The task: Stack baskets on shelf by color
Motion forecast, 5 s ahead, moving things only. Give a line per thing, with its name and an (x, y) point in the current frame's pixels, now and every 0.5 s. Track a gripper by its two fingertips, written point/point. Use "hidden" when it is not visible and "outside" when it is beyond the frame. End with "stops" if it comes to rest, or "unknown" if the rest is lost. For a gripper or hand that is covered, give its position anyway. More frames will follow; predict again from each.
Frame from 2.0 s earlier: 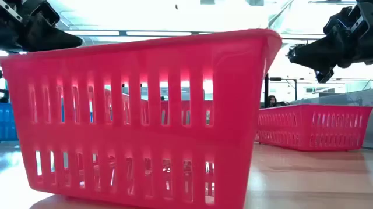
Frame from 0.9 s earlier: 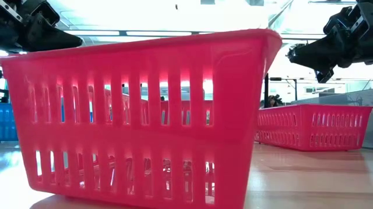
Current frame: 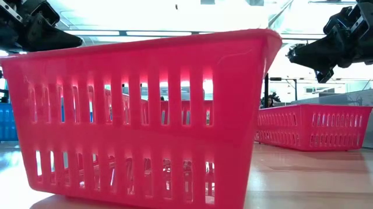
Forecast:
robot's right gripper: (295, 53)/(292, 59) (295, 53)/(292, 59) (295, 53)/(292, 59) (294, 51)/(291, 57) (288, 47)/(287, 55) (293, 16)/(291, 24) outside outside outside outside/(183, 16) (177, 49)/(176, 63)

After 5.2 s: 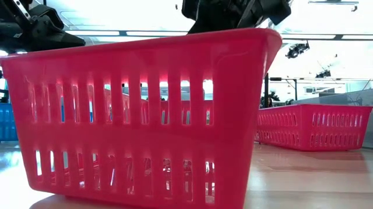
gray plastic bin: (174, 123) (174, 123) (174, 123) (171, 118) (169, 112) (177, 77) (189, 44) hidden (211, 71) (212, 87) (212, 100)
robot's right gripper: (174, 57)/(173, 72) (165, 50)/(164, 64) (168, 83)/(167, 93) (178, 111)/(178, 113) (181, 97)/(181, 97) (182, 44)/(182, 44) (195, 38)/(195, 38) (215, 61)/(215, 61) (216, 78)/(216, 78) (214, 97)/(214, 97) (213, 103)/(213, 103)

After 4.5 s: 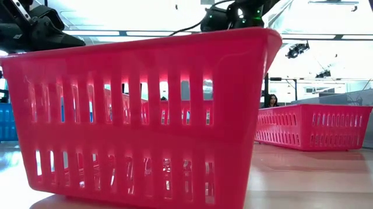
gray plastic bin: (212, 87) (212, 100) (212, 109) stops
robot's left gripper: (84, 45)/(84, 45) (84, 45)/(84, 45) (84, 45)/(84, 45) (84, 45)/(84, 45) (84, 45)/(84, 45) (84, 45)/(84, 45) (85, 47)/(83, 43) (87, 27)/(82, 15) (89, 12)/outside (62, 44)/(56, 34) (35, 72)/(26, 65)
robot's right gripper: (214, 97)/(214, 97) (213, 103)/(213, 103) (212, 103)/(211, 102) (211, 102)/(209, 100) (210, 99)/(209, 97) (210, 88)/(209, 87) (201, 56)/(202, 55) (200, 34)/(202, 35) (206, 24)/(208, 25) (212, 27)/(213, 28) (212, 28)/(213, 29)

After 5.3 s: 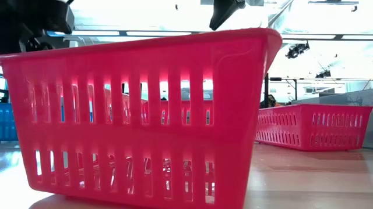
blue plastic basket: (32, 120) (32, 120) (33, 117) (73, 92) (112, 66) (124, 67) (131, 70) (135, 75) (139, 92) (140, 109) (140, 115)
robot's left gripper: (32, 90)/(23, 85) (25, 118)/(17, 120) (24, 120)/(24, 120) (77, 66)/(77, 66) (120, 62)/(120, 62) (134, 71)/(134, 71) (140, 73)/(140, 73) (141, 77)/(141, 77) (142, 96)/(142, 96) (141, 106)/(141, 106) (145, 106)/(145, 106)
robot's right gripper: (211, 28)/(213, 29) (211, 27)/(212, 28) (210, 27)/(212, 28) (210, 27)/(212, 28) (213, 28)/(215, 28) (214, 26)/(216, 26) (214, 26)/(216, 26) (215, 28)/(217, 29) (224, 34)/(226, 34) (232, 31)/(234, 31) (233, 32)/(236, 32)

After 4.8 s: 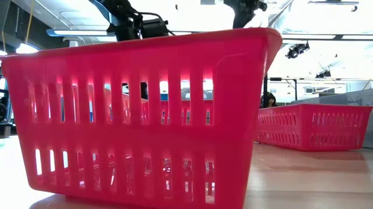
robot's left gripper: (145, 106)/(145, 106) (146, 106)/(146, 106) (144, 106)/(142, 107) (152, 95)/(150, 97) (149, 96)/(148, 97) (150, 85)/(149, 85) (155, 83)/(153, 83) (156, 98)/(155, 99) (155, 98)/(154, 99) (156, 71)/(155, 69) (148, 30)/(146, 26)
robot's right gripper: (233, 32)/(236, 32) (233, 32)/(236, 32) (233, 32)/(236, 32) (231, 33)/(233, 33) (231, 33)/(233, 33) (232, 30)/(234, 31) (231, 24)/(232, 25) (232, 24)/(234, 26) (235, 25)/(236, 27) (243, 22)/(244, 24) (274, 36)/(273, 39)

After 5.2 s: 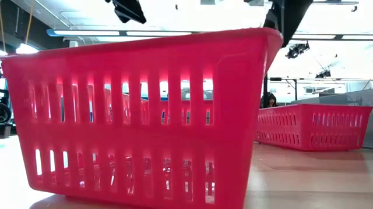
red plastic basket: (310, 127) (310, 127) (310, 127) (310, 127) (310, 127) (303, 119) (272, 89) (232, 60) (228, 53) hidden hidden
robot's left gripper: (145, 22)/(143, 16) (142, 17)/(140, 10) (139, 13)/(138, 4) (139, 13)/(138, 4) (141, 15)/(140, 8) (142, 16)/(140, 9) (144, 20)/(143, 14) (147, 27)/(146, 23) (147, 27)/(147, 24) (151, 26)/(152, 24) (150, 30)/(152, 29)
robot's right gripper: (288, 41)/(285, 45) (328, 53)/(319, 59) (345, 70)/(324, 77) (352, 108)/(331, 110) (349, 123)/(340, 123) (336, 117)/(336, 117) (281, 64)/(281, 64) (233, 37)/(233, 37) (223, 39)/(223, 39) (233, 59)/(233, 59) (240, 70)/(240, 70)

